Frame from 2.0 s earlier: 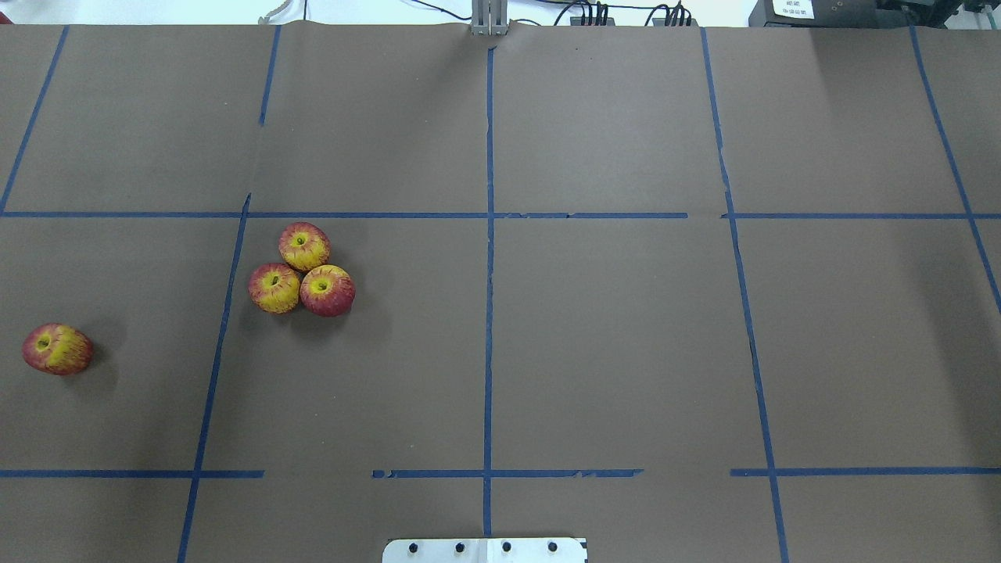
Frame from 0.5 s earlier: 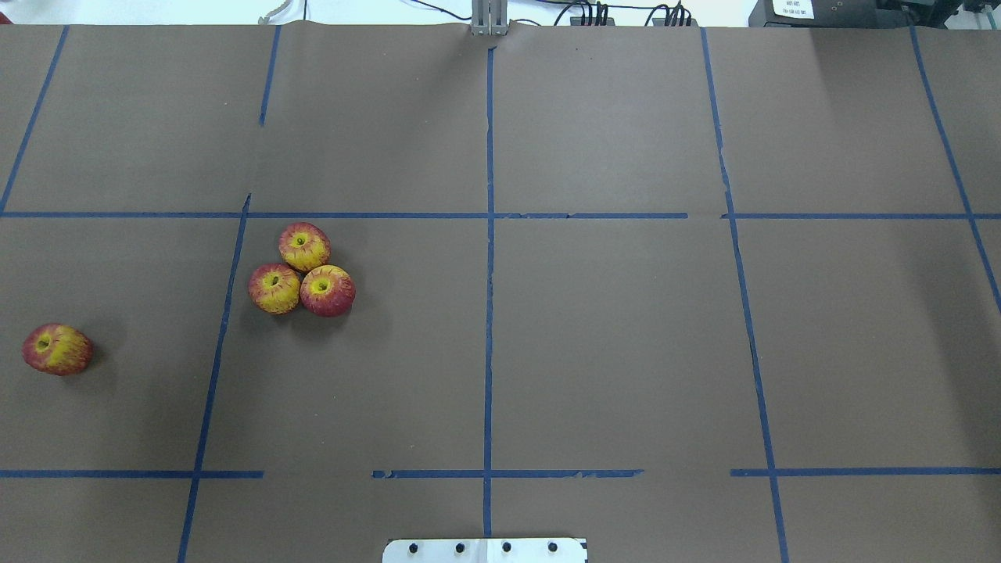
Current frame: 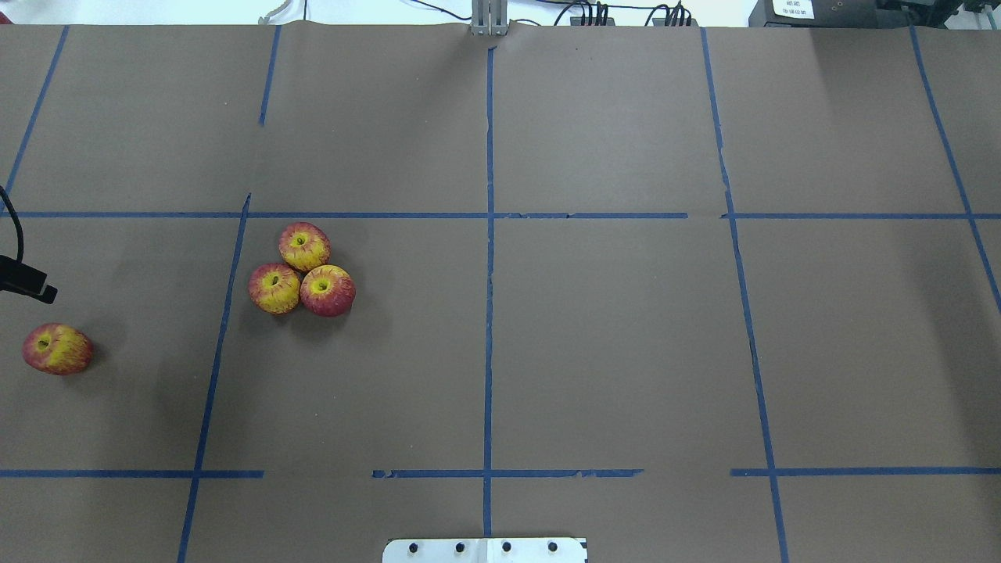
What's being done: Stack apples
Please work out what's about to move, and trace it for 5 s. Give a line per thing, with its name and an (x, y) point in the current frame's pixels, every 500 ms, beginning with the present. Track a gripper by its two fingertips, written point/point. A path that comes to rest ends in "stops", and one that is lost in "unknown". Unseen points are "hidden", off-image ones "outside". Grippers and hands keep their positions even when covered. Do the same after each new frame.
red-yellow apple: (58, 349) (58, 349) (58, 349) (58, 349) (65, 346) (149, 292) (248, 273) (274, 260) (285, 264) stops
robot's left gripper: outside/(50, 296) (16, 330)/(75, 332) (18, 344)/(77, 347) (25, 353)/(83, 357) (46, 354)/(92, 357) (128, 307)/(173, 302) (233, 287)/(278, 276) (257, 276)/(303, 266) (266, 281)/(312, 272) stops

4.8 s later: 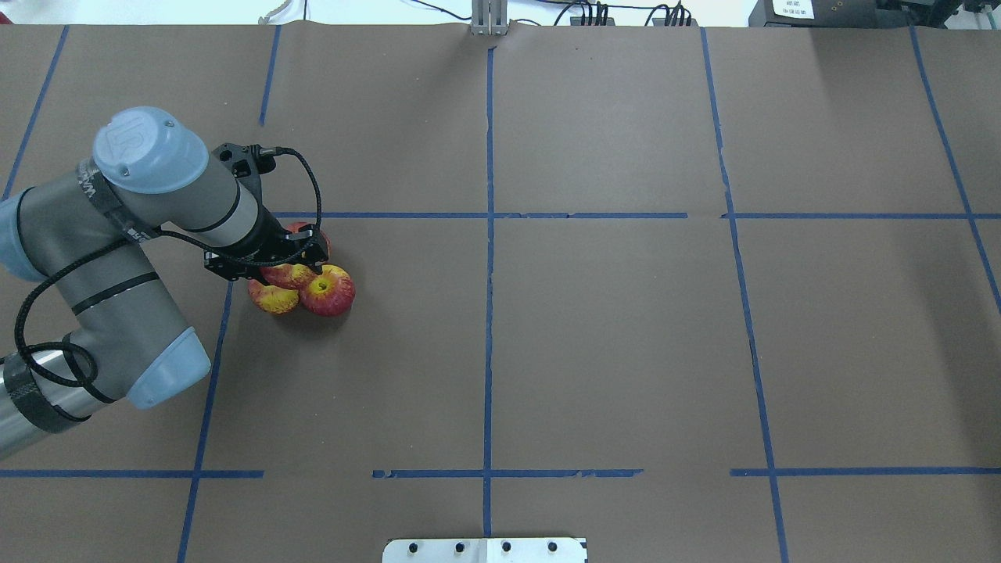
robot's left gripper: (270, 280)/(316, 271) (263, 278)/(318, 268) (254, 277)/(314, 265) (209, 238)/(273, 228) (40, 233)/(109, 236) outside outside outside outside outside outside

